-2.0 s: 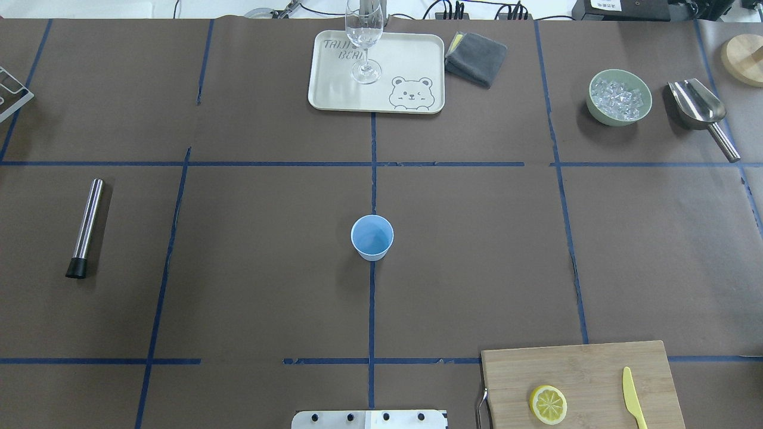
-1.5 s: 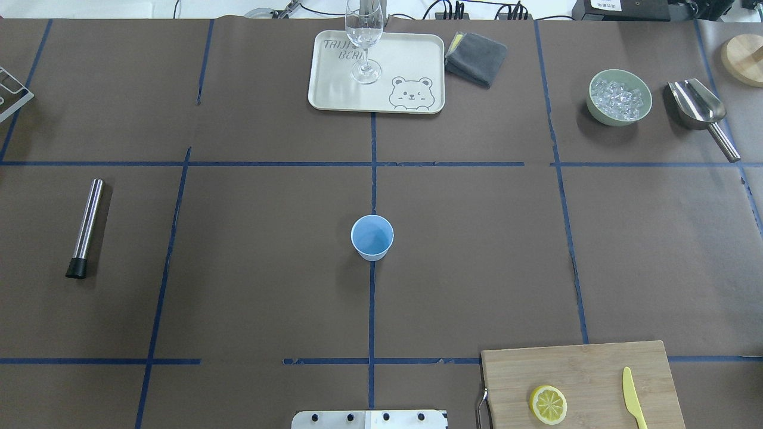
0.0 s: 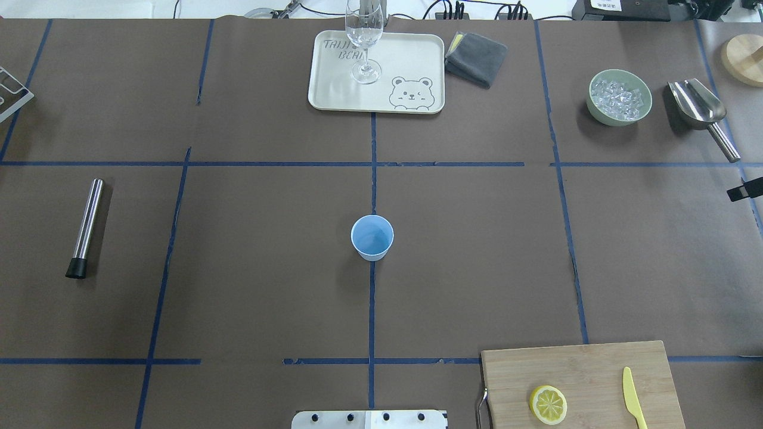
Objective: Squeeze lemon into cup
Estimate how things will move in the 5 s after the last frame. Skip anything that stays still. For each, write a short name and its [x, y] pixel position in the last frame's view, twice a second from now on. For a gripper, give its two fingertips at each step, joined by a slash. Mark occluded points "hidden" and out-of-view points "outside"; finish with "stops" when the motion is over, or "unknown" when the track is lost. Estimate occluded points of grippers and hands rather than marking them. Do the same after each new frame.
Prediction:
robot's right gripper: [729, 197]/[761, 187] [635, 225]/[672, 230] [585, 290]/[626, 296] [555, 350]/[602, 353] [541, 388]/[589, 388] [537, 391]/[585, 390] [532, 394]/[579, 393] [530, 400]/[577, 397] [530, 405]/[577, 402] [527, 405]/[572, 402] [528, 406]/[570, 403]

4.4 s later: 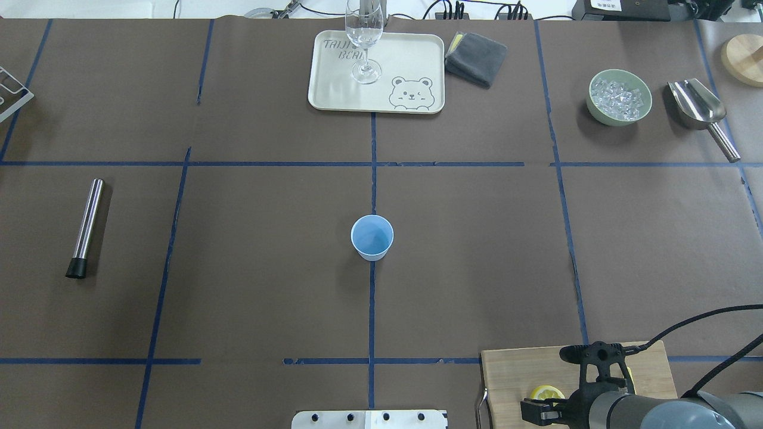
lemon slice: [548, 405] [548, 405] [548, 404] [548, 402] [549, 398] [538, 376] [513, 344] [450, 290] [387, 231] [374, 220] [372, 231]
robot's right gripper: [528, 405]/[573, 402] [528, 406]/[571, 403] [529, 406]/[569, 403] [531, 403]/[562, 402] [531, 399]/[561, 398] [530, 387]/[557, 387] [497, 342]/[519, 344] [431, 286]/[454, 291] [375, 227]/[397, 235] [362, 217]/[385, 226] [360, 224]/[386, 234]

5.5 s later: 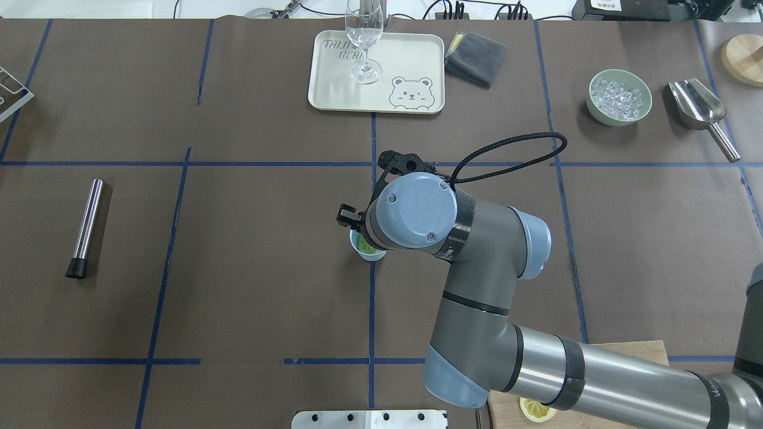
steel muddler with black tip: [86, 229] [86, 229] [86, 229] [86, 229] [86, 229] [89, 229] [95, 228] [108, 218] [160, 192] [259, 157] [337, 157]
robot's left gripper: outside outside outside/[8, 174] [46, 199]/[85, 203] [59, 205]/[99, 207] [84, 210]/[121, 213] [99, 211]/[117, 213] [107, 206]/[120, 208] [151, 170]/[163, 173] [272, 132]/[284, 138] [347, 130]/[362, 136]
robot's right gripper: [357, 227]/[388, 238] [358, 222]/[393, 235] [415, 199]/[451, 213] [475, 187]/[522, 205] [512, 188]/[560, 201] [513, 189]/[561, 202] [511, 189]/[559, 202] [513, 190]/[560, 203] [515, 189]/[563, 202] [536, 180]/[585, 193] [560, 175]/[609, 186]

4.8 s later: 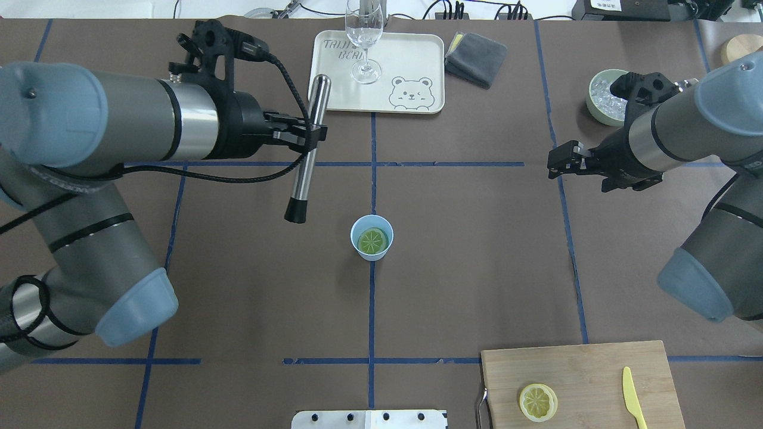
steel muddler with black tip: [308, 149] [372, 167] [375, 166] [376, 183] [378, 198] [378, 204] [379, 206] [384, 180] [371, 127] [312, 127] [229, 168]
robot's left gripper: [312, 129]/[326, 134] [374, 146]/[389, 153] [372, 144]/[387, 150] [374, 167]/[388, 174] [375, 186]/[388, 193] [373, 193]/[386, 200] [375, 195]/[388, 202] [388, 168]/[402, 177] [369, 111]/[384, 119] [314, 105]/[327, 113] [227, 149]/[240, 154]
robot's right gripper: [551, 175]/[600, 187] [564, 175]/[613, 185] [570, 175]/[619, 185] [589, 177]/[638, 186] [591, 178]/[640, 187] [590, 178]/[639, 186] [590, 178]/[639, 186] [590, 175]/[639, 184] [593, 175]/[642, 184] [594, 177]/[643, 185] [605, 179]/[654, 187]

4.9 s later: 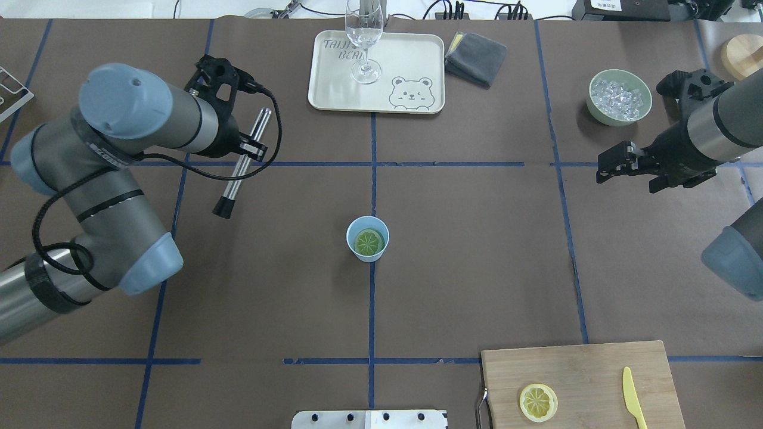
steel muddler with black tip: [243, 163] [167, 190] [91, 217] [75, 223] stops
robot's left gripper: [245, 144]/[257, 150] [141, 161]/[153, 163] [85, 202]/[98, 203] [79, 206]/[92, 207] [75, 207]/[89, 207] [72, 208]/[89, 209] [64, 195]/[90, 197] outside outside outside outside
robot's right gripper: [600, 179]/[649, 187] [645, 176]/[694, 182] [672, 173]/[721, 178] [673, 173]/[722, 177] [672, 173]/[721, 177] [672, 173]/[721, 177] [671, 172]/[720, 176] [710, 163]/[759, 163] outside outside outside

